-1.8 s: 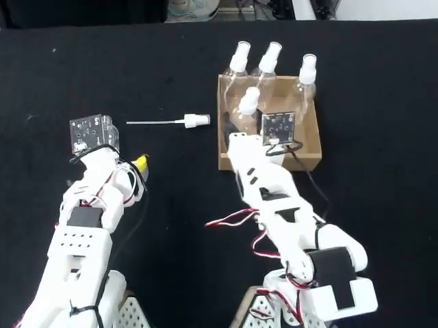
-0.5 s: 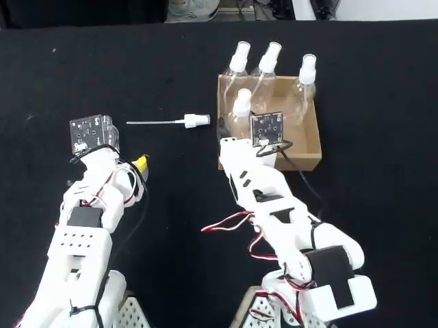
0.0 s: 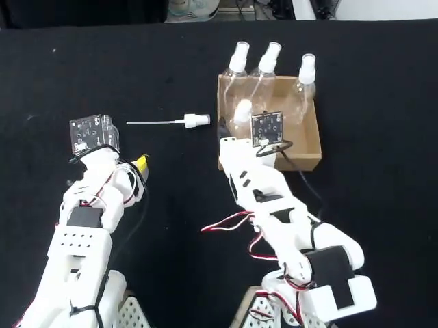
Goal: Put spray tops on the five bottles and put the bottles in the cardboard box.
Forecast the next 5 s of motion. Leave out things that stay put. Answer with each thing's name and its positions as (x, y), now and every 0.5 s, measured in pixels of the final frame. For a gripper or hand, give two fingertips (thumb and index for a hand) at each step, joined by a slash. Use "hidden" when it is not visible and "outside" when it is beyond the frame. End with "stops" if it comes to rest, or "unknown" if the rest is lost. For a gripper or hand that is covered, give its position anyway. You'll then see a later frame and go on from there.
clear bottle with white spray top: (240, 126) (241, 126) (252, 128) stops
clear uncapped bottle: (106, 151) (106, 151) (106, 151) (106, 151) (106, 151) (106, 151) (106, 151) (106, 151) (109, 157) (113, 161) (116, 161)
left gripper: (146, 155)/(104, 150) (146, 155)/(104, 150) (146, 155)/(104, 150) (116, 149)/(75, 147) (77, 145)/(38, 152) (25, 152)/(7, 171) outside outside outside outside outside
right gripper: (222, 117)/(264, 111) (222, 112)/(266, 105) (245, 121)/(288, 115) (227, 146)/(270, 135) (185, 173)/(224, 153) (113, 160)/(151, 141) (86, 147)/(124, 134) (88, 153)/(124, 143) (93, 159)/(125, 150) (98, 162)/(125, 152) (102, 164)/(129, 152)

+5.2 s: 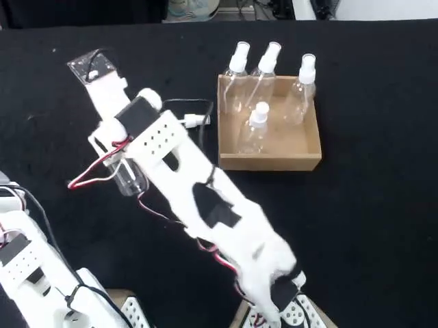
clear uncapped bottle: (118, 163) (157, 196) (199, 240) (207, 234) (214, 227) (249, 217) (338, 208) (380, 194) (384, 189) hidden hidden
left gripper: outside outside outside outside outside outside (44, 152)/(15, 169) (114, 147)/(75, 145) (120, 148)/(80, 144) (120, 148)/(80, 144) (123, 146)/(84, 142)
right gripper: (104, 166)/(131, 153) (142, 200)/(170, 184) (188, 247)/(206, 225) (196, 241)/(214, 219) (202, 233)/(223, 213) (234, 219)/(261, 206) (322, 206)/(353, 204) (365, 189)/(394, 193) (370, 182)/(398, 188) (371, 178)/(399, 183) (370, 177)/(398, 182)

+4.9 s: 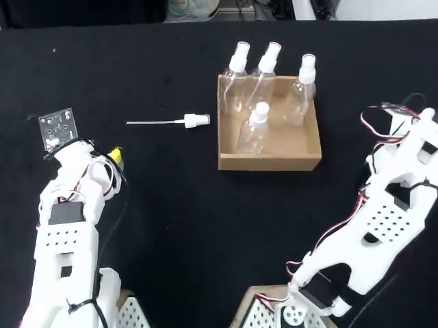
clear uncapped bottle: hidden hidden (380, 180) (372, 181) (366, 182) stops
white spray top with tube: (174, 122) (174, 122) (174, 122) (174, 122) (174, 122) (174, 121) (174, 120) (173, 115) (172, 115) (172, 114) (172, 109)
left gripper: (120, 148)/(81, 144) (131, 140)/(96, 133) (141, 133)/(111, 123) (150, 131)/(126, 118) (157, 129)/(139, 115) (157, 127)/(140, 114) (159, 123)/(146, 113) (151, 127)/(141, 117) (141, 131)/(127, 115) (145, 123)/(129, 109) (165, 105)/(149, 102)
right gripper: (371, 178)/(398, 183) (368, 175)/(398, 179) (364, 174)/(396, 177) (358, 175)/(388, 178) (352, 176)/(382, 179) stops
human hand: outside outside outside outside outside (101, 327)/(138, 325) outside outside outside (82, 327)/(115, 318) (94, 327)/(149, 303)

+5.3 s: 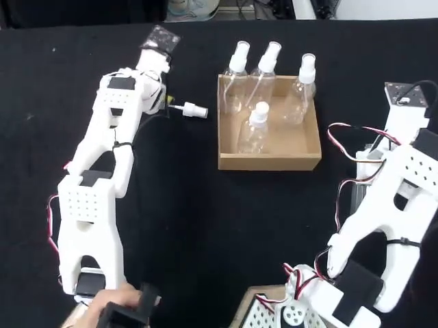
white spray top with tube: (172, 107) (172, 110) (172, 126) stops
left gripper: (172, 100)/(155, 99) (174, 102)/(155, 103) (142, 126)/(122, 120) (149, 133)/(121, 115) (169, 124)/(142, 110) (152, 140)/(130, 121) (140, 151)/(121, 129) (143, 140)/(126, 126) (142, 135)/(130, 125) (139, 135)/(131, 126) (144, 138)/(128, 123)
human hand: (92, 327)/(156, 300) (83, 327)/(140, 300) outside outside outside outside outside outside outside outside outside

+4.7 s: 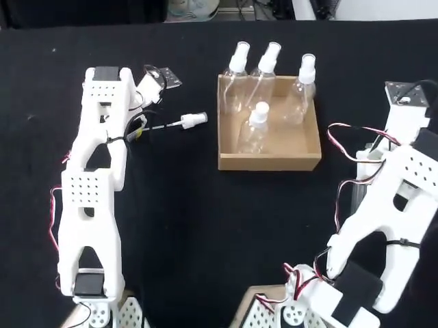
clear uncapped bottle: (368, 182) (368, 182) (368, 182) (364, 180) (360, 178) stops
left gripper: (138, 137)/(130, 127) (147, 139)/(127, 120) (151, 135)/(131, 117) (148, 137)/(128, 119) (145, 140)/(126, 121) (147, 137)/(132, 121) (151, 131)/(140, 122) (140, 125)/(133, 119) (125, 134)/(116, 125) (148, 132)/(130, 124) (156, 127)/(132, 122)
right gripper: (354, 176)/(383, 179) (354, 176)/(383, 179) (354, 176)/(383, 179) (350, 175)/(380, 177) (346, 174)/(376, 176) stops

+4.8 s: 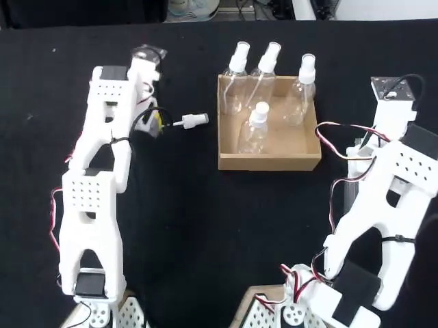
white spray top with tube: (172, 124) (172, 124) (172, 124) (172, 124) (172, 127) (170, 144) (168, 157) (166, 161) (166, 161) (159, 166) (131, 188)
left gripper: (162, 131)/(138, 123) (147, 123)/(122, 121) (139, 117)/(112, 120) (153, 118)/(121, 128) (149, 125)/(126, 133) (140, 127)/(127, 132) (127, 130)/(118, 133) (133, 136)/(113, 140) (154, 144)/(126, 149) (142, 146)/(124, 150) (109, 148)/(103, 150)

